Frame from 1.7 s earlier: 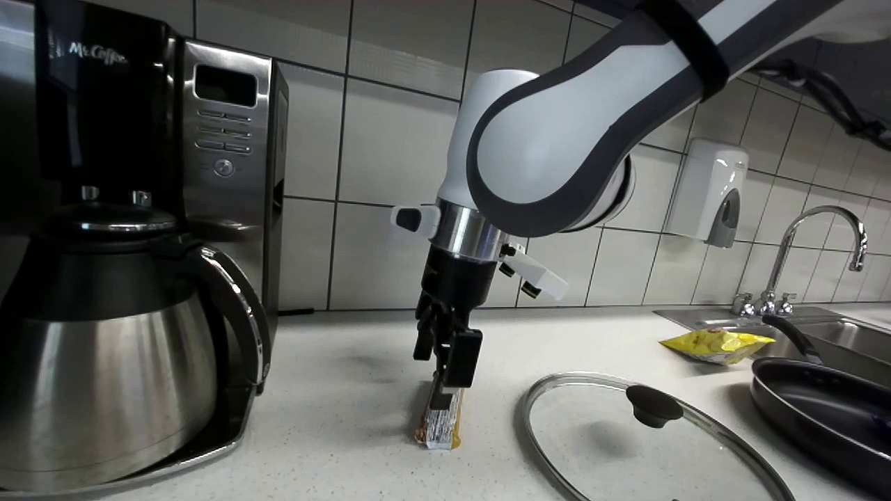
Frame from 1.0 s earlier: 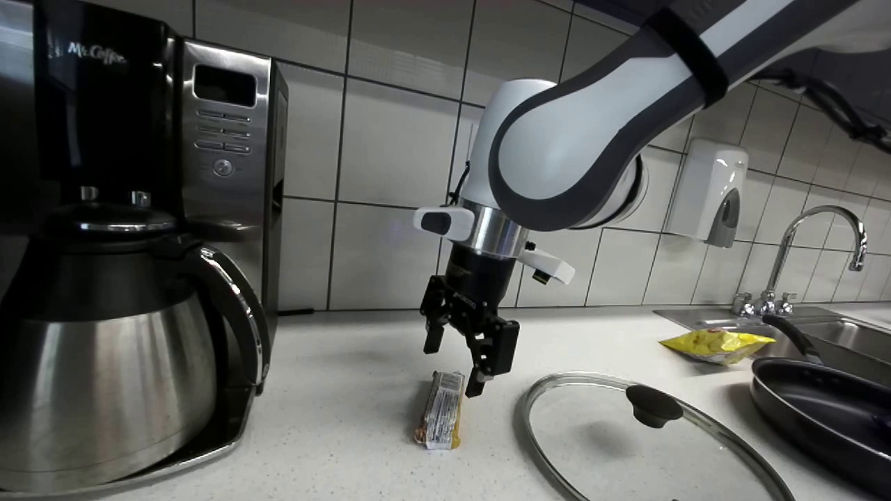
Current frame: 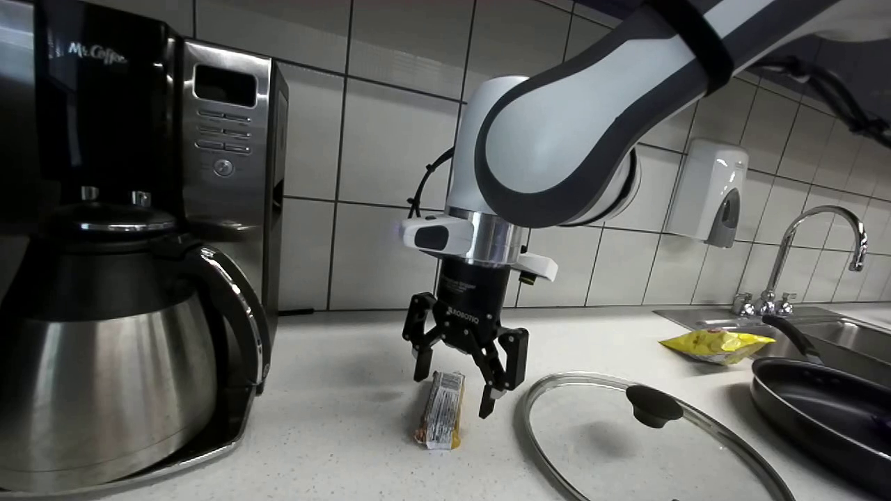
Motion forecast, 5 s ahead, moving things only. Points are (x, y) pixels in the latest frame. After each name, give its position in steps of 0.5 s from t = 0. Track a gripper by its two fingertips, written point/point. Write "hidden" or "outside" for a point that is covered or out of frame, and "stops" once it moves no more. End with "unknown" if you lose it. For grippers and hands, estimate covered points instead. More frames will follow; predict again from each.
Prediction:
orange and silver snack bar: (441, 411) (441, 411) (441, 411) (444, 412) (447, 414) (448, 401) (454, 369) (481, 344) (537, 346) (594, 348) (660, 355)
gripper: (422, 378)/(483, 409) (423, 384)/(487, 412) (426, 388)/(490, 416) (428, 392)/(491, 420) (440, 407)/(470, 421) (438, 393)/(464, 407) (443, 359)/(463, 374) (468, 334)/(481, 350) (514, 327)/(518, 341) (570, 330)/(566, 343) (648, 347)/(637, 360)

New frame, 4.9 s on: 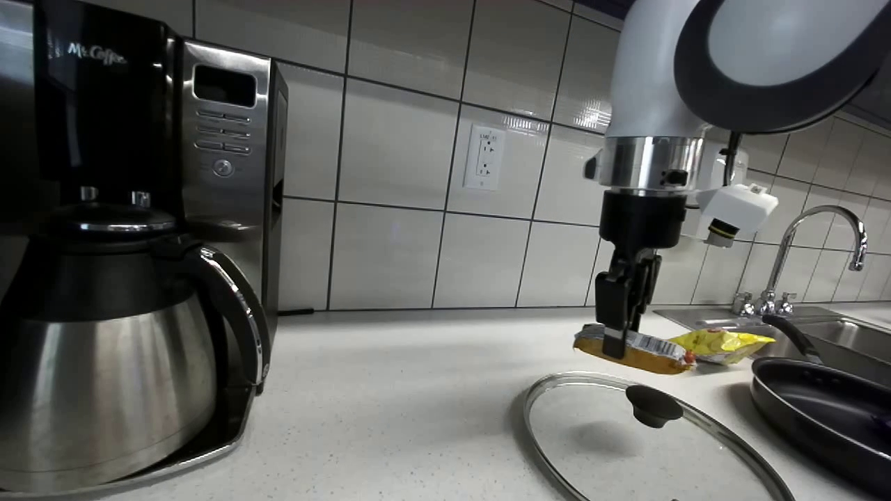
orange and silver snack bar: (635, 349) (730, 369) (824, 390) (853, 390) (871, 389) (868, 392) (860, 405) (853, 436) stops
gripper: (623, 341)/(614, 354) (723, 363)/(710, 376) (811, 378)/(795, 390) (869, 380)/(851, 390) outside/(886, 390) outside/(870, 393) (886, 395)/(857, 403) (874, 354)/(821, 373) (805, 321)/(754, 343) (754, 313)/(709, 341) (682, 299)/(645, 333)

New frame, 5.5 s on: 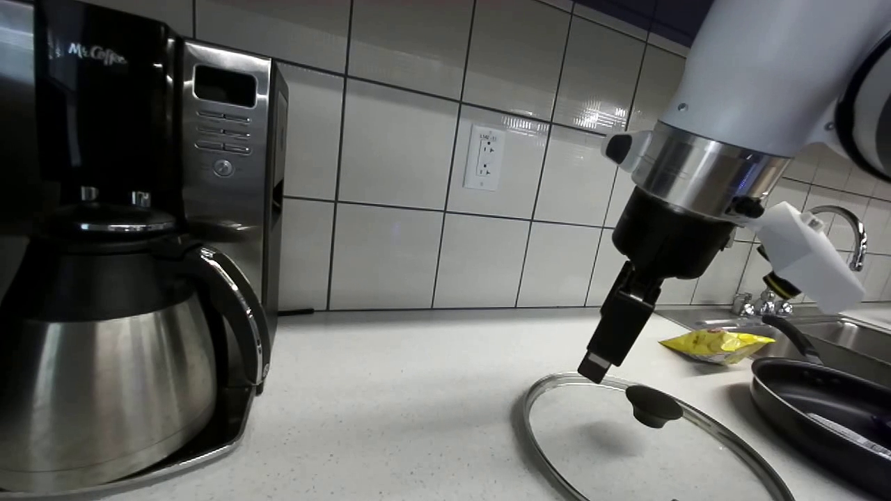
gripper: (606, 324)/(590, 372) (557, 342)/(554, 402) (569, 395)/(590, 470) (585, 424)/outside (567, 445)/outside (563, 489)/outside outside outside outside outside (568, 442)/(570, 455)

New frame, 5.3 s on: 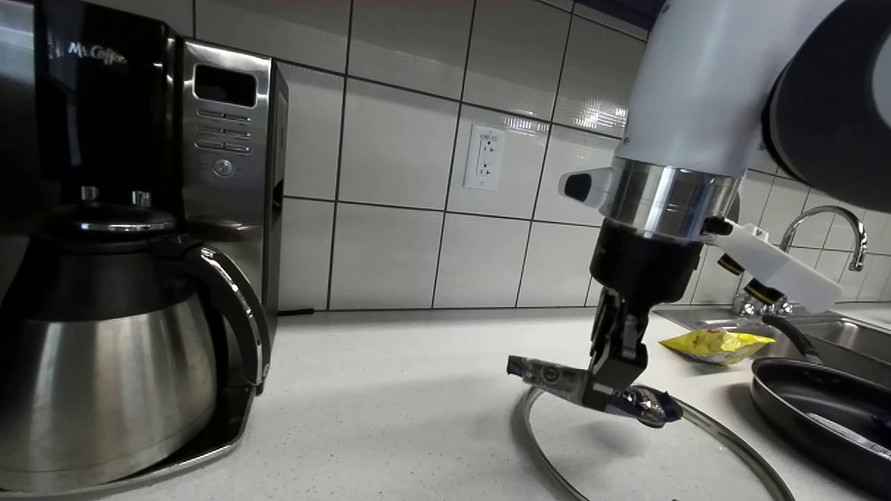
dark blue snack bar: (594, 391) (682, 373) (770, 354) (852, 356) hidden hidden hidden (862, 373) (852, 396) (850, 410) (849, 422)
gripper: (590, 391)/(591, 402) (673, 348)/(673, 356) (767, 348)/(765, 355) outside/(888, 379) outside outside outside (879, 386)/(870, 390) (865, 404)/(855, 408) (879, 388)/(841, 400) (847, 327)/(795, 346)

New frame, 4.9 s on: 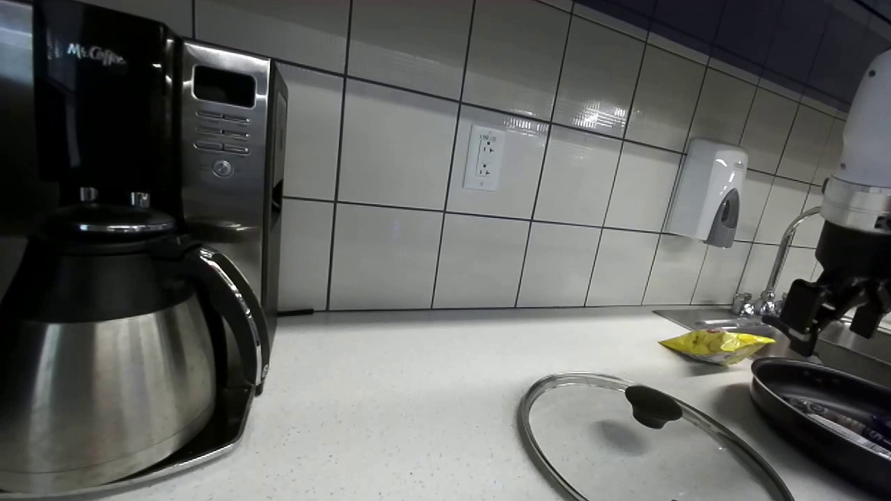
gripper: (854, 332)/(802, 351) (802, 320)/(749, 330) (773, 320)/(724, 327) (773, 321)/(724, 327) (773, 321)/(724, 327) (736, 339)/(691, 345) (690, 348)/(650, 353) (662, 364)/(629, 375) (659, 376)/(628, 392) (676, 379)/(646, 399) (681, 398)/(652, 420)

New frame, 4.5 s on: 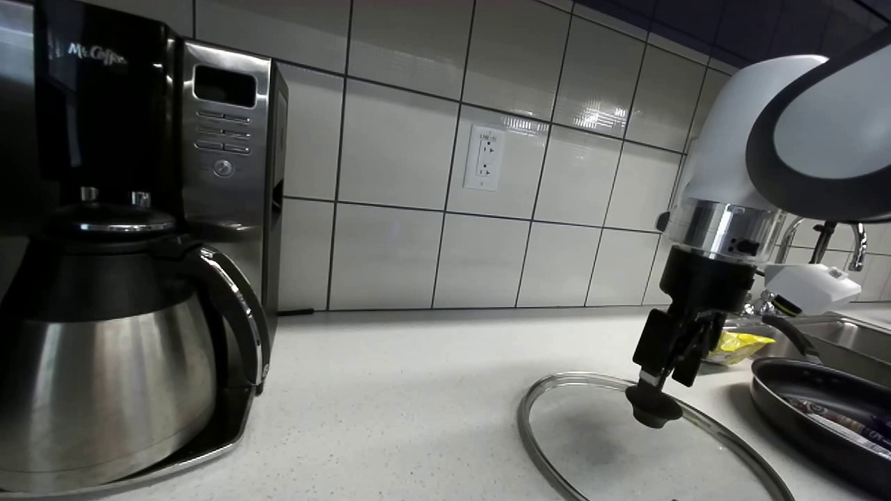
glass lid with black knob: (654, 447) (654, 447) (654, 447) (654, 447) (654, 446) (660, 438) (694, 416) (729, 394) (778, 385) (829, 386) (861, 383)
gripper: (677, 380)/(647, 400) (681, 399)/(652, 421) (679, 401)/(649, 423) (669, 390)/(639, 411) (658, 400)/(638, 415) (656, 385)/(637, 399) (663, 343)/(647, 354) (709, 324)/(693, 332) (789, 331)/(769, 336) (871, 341)/(844, 343) outside

